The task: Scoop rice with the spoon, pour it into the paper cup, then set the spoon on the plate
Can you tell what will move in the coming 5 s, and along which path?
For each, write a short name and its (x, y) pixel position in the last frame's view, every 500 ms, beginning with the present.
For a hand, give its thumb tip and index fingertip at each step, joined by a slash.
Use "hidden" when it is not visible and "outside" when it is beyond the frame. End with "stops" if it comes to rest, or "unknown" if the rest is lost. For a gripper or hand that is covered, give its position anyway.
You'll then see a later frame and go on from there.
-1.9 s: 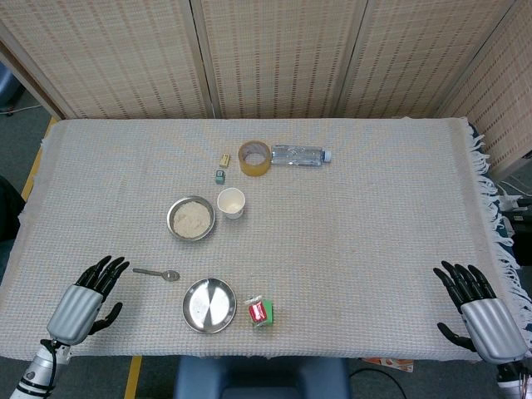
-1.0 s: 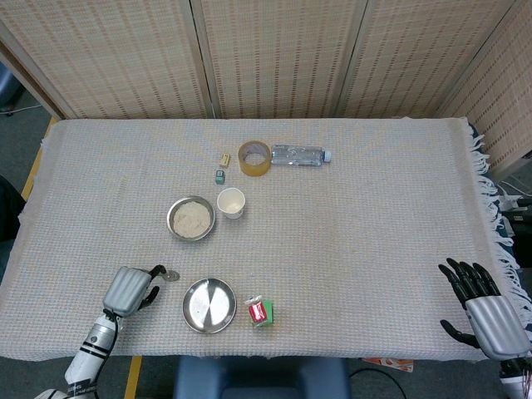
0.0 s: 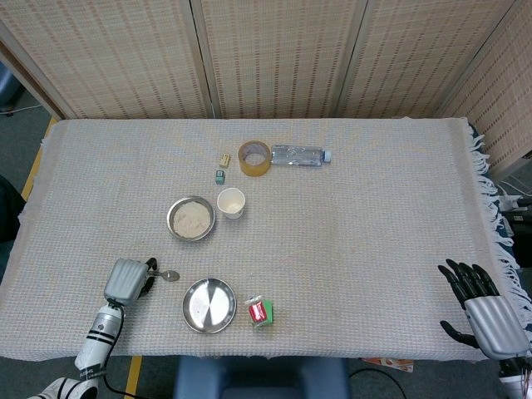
small metal spoon: (158, 273) (156, 273) (154, 273) (150, 254) (157, 228) (167, 220) (170, 213) (170, 212) (170, 214) (171, 217) (173, 219)
left robot hand: (153, 276)/(155, 268) (152, 275)/(152, 269) (150, 275)/(150, 269) (145, 255)/(145, 249) (150, 229)/(153, 220) (164, 222)/(166, 213) (170, 215)/(174, 209) (172, 214)/(178, 210) (173, 217)/(180, 213) (175, 220)/(182, 216) (175, 221)/(181, 216)
right robot hand: (441, 322)/(439, 266) (441, 323)/(437, 267) (440, 323)/(436, 267) (440, 323)/(436, 267) (442, 321)/(440, 265) (444, 319)/(442, 264) (443, 322)/(440, 266) (440, 327)/(434, 270) (438, 330)/(432, 273) stops

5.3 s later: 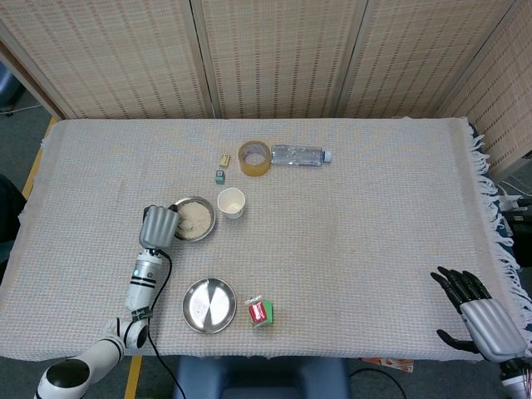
small metal spoon: (171, 219) (170, 219) (168, 213) (179, 205) (195, 199) (207, 197) (212, 194) (216, 194) (221, 195) (223, 191) (222, 188)
left robot hand: (171, 220)/(175, 213) (169, 220)/(173, 212) (164, 213)/(167, 204) (174, 203)/(177, 193) (192, 198)/(194, 189) (205, 197)/(208, 187) (212, 195)/(216, 186) (219, 197)/(226, 191) (226, 201)/(235, 198) (229, 197)/(239, 195) (227, 195)/(237, 193)
right robot hand: (437, 331)/(431, 273) (436, 331)/(430, 273) (436, 331)/(428, 274) (436, 330)/(429, 273) (438, 327)/(432, 270) (442, 323)/(438, 266) (447, 321)/(444, 264) (448, 322)/(446, 265) (449, 324)/(446, 266) stops

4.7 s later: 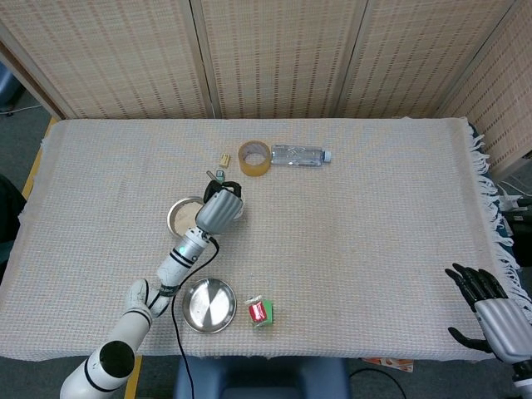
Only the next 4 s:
small metal spoon: (223, 188) (221, 188) (216, 186) (212, 186) (212, 228) (212, 280) (210, 295) (212, 299) (212, 299)
left robot hand: (229, 195)/(239, 191) (227, 196)/(237, 194) (222, 194)/(232, 192) (214, 192)/(222, 187) (208, 230)/(216, 221) (206, 282)/(213, 273) (208, 299)/(216, 288) (198, 299)/(211, 275) (148, 295)/(152, 256)
right robot hand: (449, 328)/(446, 270) (450, 328)/(446, 270) (448, 329)/(444, 271) (447, 331)/(442, 272) (440, 336)/(432, 278) (434, 344)/(422, 286) (432, 347)/(420, 289) (435, 345)/(424, 288) (434, 338)/(426, 281)

